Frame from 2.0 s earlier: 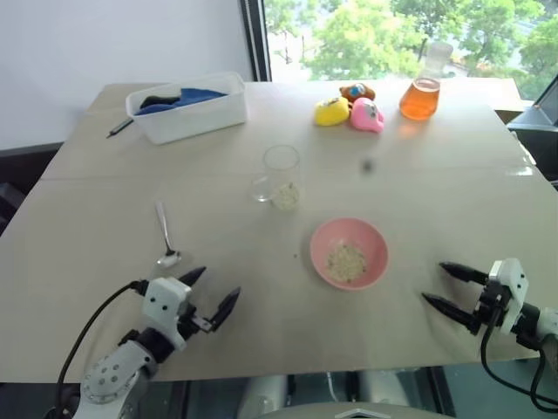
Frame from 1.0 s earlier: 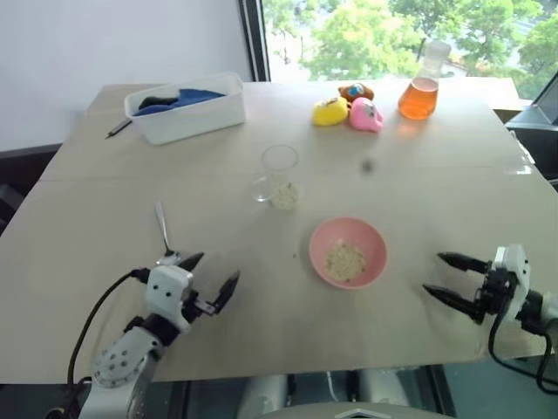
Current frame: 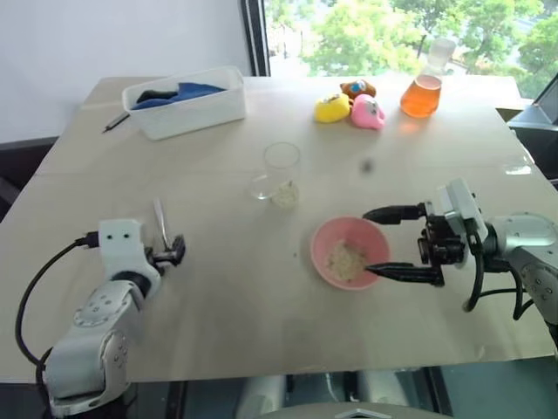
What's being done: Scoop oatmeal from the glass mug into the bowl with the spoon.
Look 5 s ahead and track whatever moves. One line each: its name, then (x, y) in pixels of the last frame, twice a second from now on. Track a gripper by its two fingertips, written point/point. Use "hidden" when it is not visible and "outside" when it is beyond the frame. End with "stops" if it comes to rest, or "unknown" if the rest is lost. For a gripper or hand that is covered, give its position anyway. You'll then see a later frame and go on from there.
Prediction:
metal spoon: (166, 240) (166, 240) (156, 240) (175, 253) (244, 263) (283, 257) (285, 258) (287, 252) (316, 174) (340, 155) (344, 153)
glass mug: (280, 175) (280, 175) (275, 178) (274, 177) (279, 175) (277, 175) (271, 175) stops
left gripper: (133, 237)/(180, 236) (142, 236)/(183, 234) (152, 241)/(163, 239) (172, 255)/(179, 254) (240, 263)/(246, 264) (279, 256)/(284, 259) (282, 257)/(288, 260) (271, 245)/(287, 261) (206, 200)/(246, 223) (222, 175)/(261, 196) (214, 160)/(256, 175)
right gripper: (364, 268)/(362, 216) (362, 264)/(362, 212) (360, 260)/(362, 209) (354, 254)/(359, 209) (324, 240)/(336, 213) (291, 226)/(305, 215) (289, 220)/(296, 216) (296, 210)/(301, 208) (348, 131)/(352, 128) (371, 114)/(376, 112) (376, 114)/(380, 112)

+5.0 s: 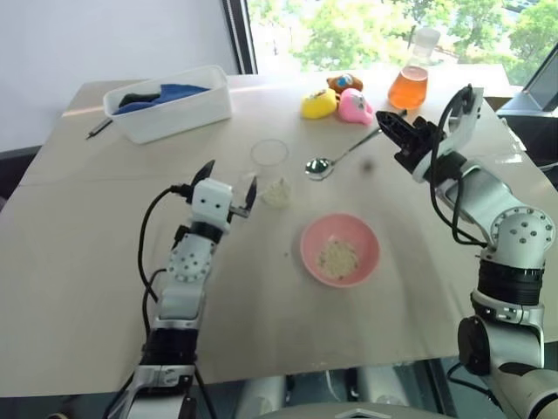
metal spoon: (344, 153) (348, 154) (345, 148) (341, 113) (312, 134) (304, 158) (301, 174) (308, 175) (319, 161) (331, 149) (339, 146)
glass mug: (271, 174) (271, 174) (272, 175) (281, 182) (282, 175) (288, 180) (291, 182) (293, 185) (294, 185) (299, 186) (303, 185)
left gripper: (214, 160)/(256, 175) (230, 168)/(256, 177) (242, 171)/(255, 175) (251, 163)/(257, 166) (252, 166)/(258, 169) (261, 165)/(267, 169) (265, 163)/(270, 168) (268, 165)/(272, 170) (268, 165)/(274, 170) (272, 164)/(277, 170) (277, 164)/(282, 169)
right gripper: (376, 114)/(380, 112) (378, 116)/(383, 113) (378, 110)/(383, 107) (376, 66)/(380, 64) (323, 87)/(329, 84) (298, 124)/(303, 120) (296, 145)/(301, 140) (314, 138)/(318, 135) (329, 123)/(333, 120) (353, 109)/(358, 106) (370, 108)/(373, 105)

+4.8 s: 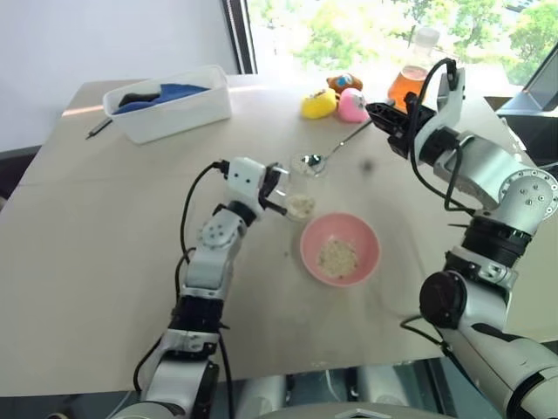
metal spoon: (337, 147) (342, 144) (348, 153) (358, 179) (368, 206) (367, 215) (362, 214) (357, 213) (336, 203) (315, 191) (298, 182)
glass mug: (302, 186) (305, 185) (304, 183) (299, 183) (295, 183) (294, 183) (294, 183) (295, 183) (293, 184) stops
left gripper: (276, 164)/(281, 170) (279, 163)/(284, 168) (278, 161)/(283, 166) (273, 161)/(279, 166) (269, 161)/(274, 167) (268, 162)/(273, 167) (269, 162)/(274, 167) (269, 162)/(275, 168) (268, 163)/(273, 169) stops
right gripper: (365, 107)/(370, 104) (377, 111)/(379, 107) (383, 121)/(385, 117) (389, 143)/(392, 140) (395, 165)/(399, 162) (380, 175)/(385, 171) (362, 177)/(366, 172) (344, 179)/(348, 173) (333, 148)/(338, 143) (324, 111)/(329, 107) (328, 71)/(333, 68)

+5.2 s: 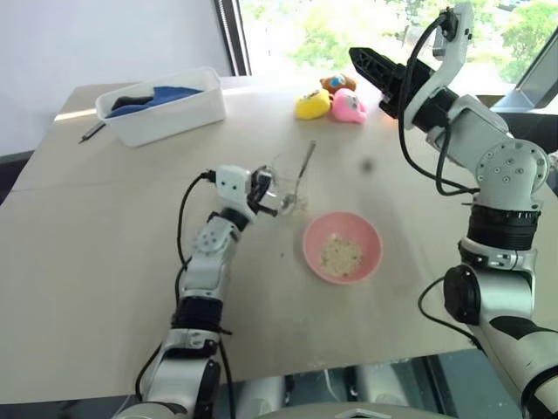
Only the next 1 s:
left gripper: (264, 166)/(271, 173) (260, 173)/(280, 186) (250, 196)/(273, 208)
right gripper: (349, 51)/(353, 48) (353, 52)/(357, 50) (386, 120)/(391, 117)

